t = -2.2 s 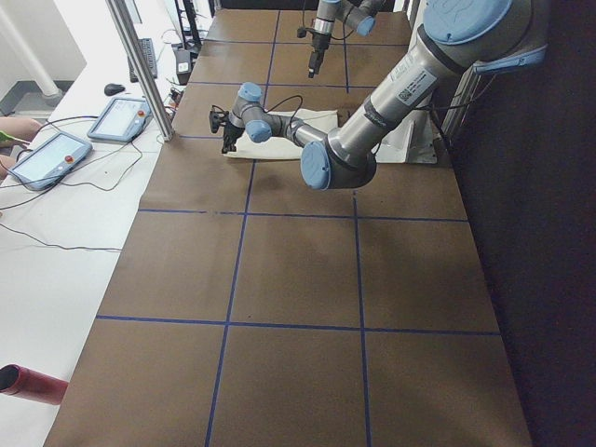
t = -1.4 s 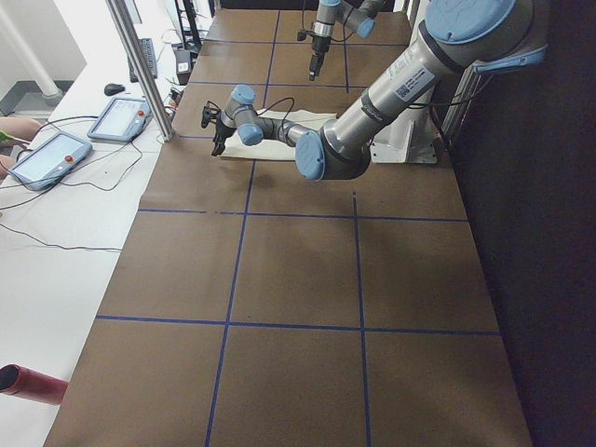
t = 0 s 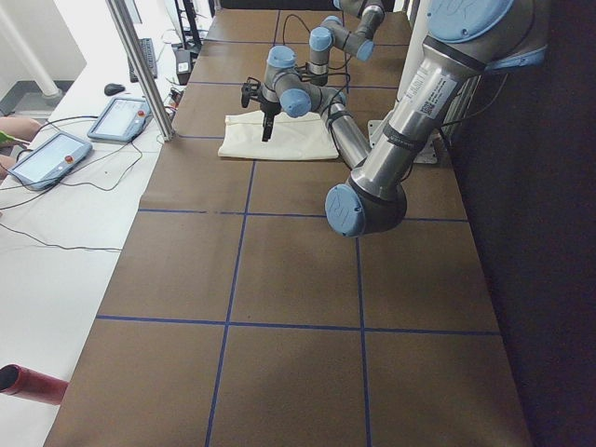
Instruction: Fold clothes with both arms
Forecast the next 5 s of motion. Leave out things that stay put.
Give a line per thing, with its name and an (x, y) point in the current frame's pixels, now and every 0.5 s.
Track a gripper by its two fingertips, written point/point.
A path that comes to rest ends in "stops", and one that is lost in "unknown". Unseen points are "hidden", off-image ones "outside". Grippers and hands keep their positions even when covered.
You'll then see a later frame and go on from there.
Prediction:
robot's right gripper: (319, 110)/(316, 96) (320, 118)/(316, 104) (321, 119)/(318, 105) (322, 119)/(319, 104) (320, 115)/(317, 100) (315, 108)/(311, 93) (306, 100)/(302, 85) (288, 98)/(284, 83) (272, 112)/(269, 98) (268, 116)/(265, 102) (267, 115)/(263, 101)

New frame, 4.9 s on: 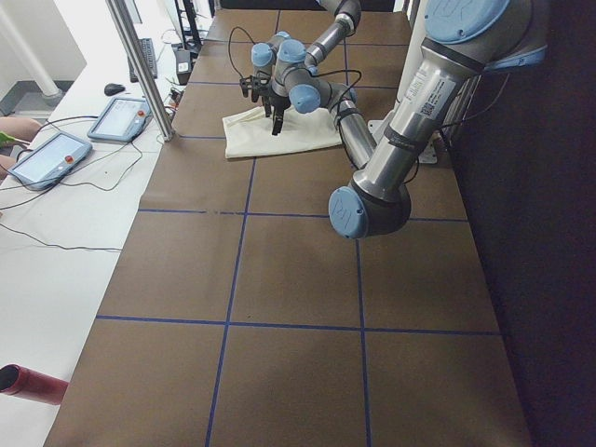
robot's left gripper: (274, 135)/(275, 116) (274, 134)/(276, 115) (275, 133)/(276, 114) (291, 134)/(289, 116) (334, 138)/(326, 122) (335, 143)/(327, 130) (341, 143)/(334, 132) (340, 143)/(335, 135) (339, 142)/(336, 138) stops
robot's right gripper: (268, 116)/(264, 102) (261, 108)/(258, 94) (249, 93)/(246, 80) (247, 91)/(244, 79) (261, 81)/(259, 72) (265, 78)/(264, 70) (265, 78)/(264, 70) (265, 78)/(264, 70) (265, 78)/(264, 70) (269, 83)/(270, 74) (287, 97)/(293, 89)

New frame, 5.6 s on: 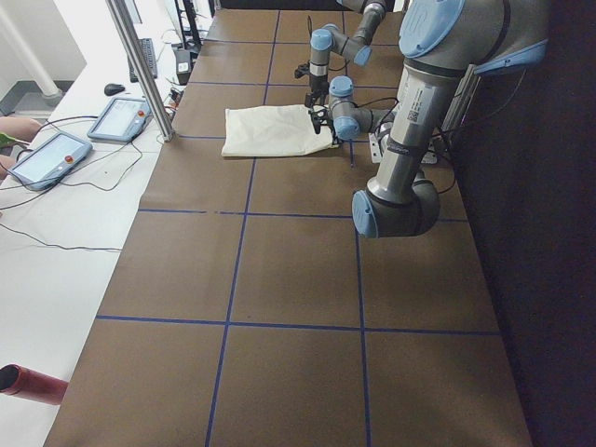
robot's left gripper: (335, 143)/(335, 143) (335, 143)/(335, 142) (336, 143)/(335, 142) (336, 142)/(335, 142) (336, 142)/(336, 142) (336, 142)/(336, 142) (336, 143)/(336, 142) (338, 138)/(338, 137) (357, 132)/(356, 131) (352, 130)/(352, 130) (307, 129)/(307, 129)
robot's right gripper: (311, 114)/(321, 105) (320, 118)/(331, 108) (323, 118)/(334, 108) (325, 118)/(336, 108) (327, 119)/(335, 111) (328, 118)/(333, 113) (330, 116)/(330, 115) (329, 112)/(330, 111) (341, 111)/(341, 111) (338, 109)/(339, 109) (300, 106)/(300, 105)

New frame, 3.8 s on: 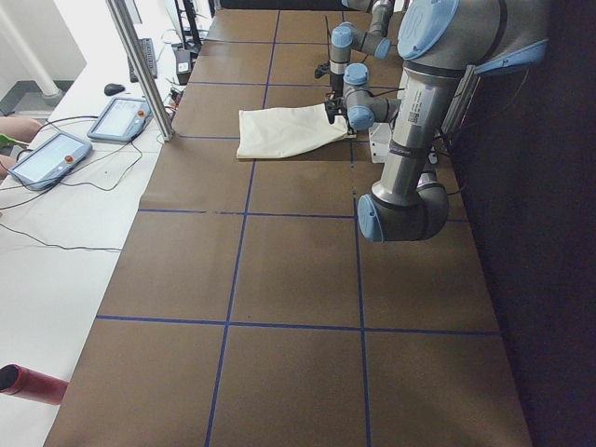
cream cloth garment: (290, 131) (286, 134) (281, 137) (278, 139) (274, 138) (271, 138) stops
robot's left gripper: (350, 133)/(349, 133) (359, 131)/(358, 130) (327, 128)/(327, 128) (282, 135)/(282, 134) (260, 142)/(260, 141) (247, 154)/(245, 144) (239, 160)/(238, 141) (252, 157)/(251, 137) stops
robot's right gripper: (336, 112)/(337, 112) (343, 111)/(343, 110) (318, 107)/(318, 107) (275, 108)/(275, 108) (253, 116)/(253, 116) (243, 114)/(249, 110) (242, 106)/(252, 99) (263, 120)/(268, 107) (263, 124)/(266, 110) (251, 123)/(253, 108) (237, 107)/(238, 92)

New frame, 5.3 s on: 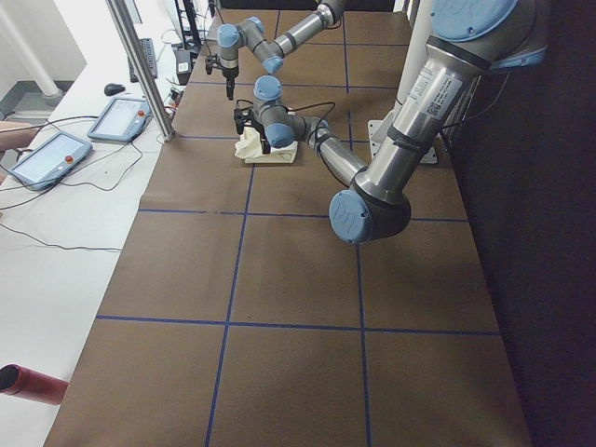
robot's left gripper: (265, 153)/(262, 132) (288, 140)/(282, 120) (285, 142)/(281, 131) (290, 147)/(286, 135) (292, 153)/(288, 141) (297, 158)/(292, 145) (295, 155)/(290, 137) (283, 162)/(284, 141) (254, 214)/(264, 192) (240, 292)/(258, 267) (248, 330)/(264, 300)
robot's right gripper: (231, 99)/(232, 85) (226, 85)/(227, 73) (225, 81)/(226, 70) (224, 81)/(226, 69) (224, 81)/(226, 69) (225, 81)/(226, 69) (228, 76)/(230, 65) (243, 53)/(244, 45) (263, 26)/(261, 18) (289, 11)/(286, 5) outside

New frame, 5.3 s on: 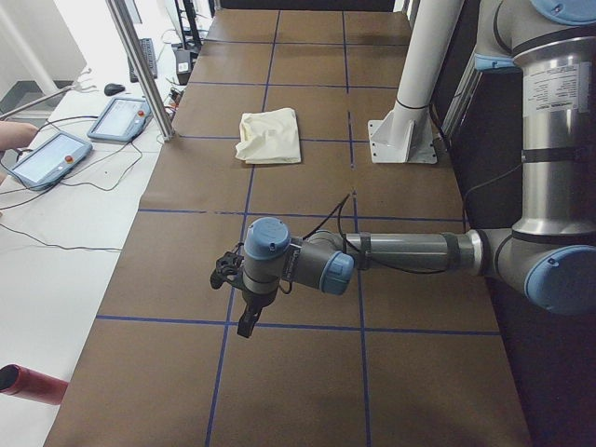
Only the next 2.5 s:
robot's left gripper: (248, 332)/(263, 303) (255, 331)/(268, 300) (275, 325)/(286, 294) (283, 323)/(293, 291) (281, 322)/(291, 291) (281, 320)/(287, 288)

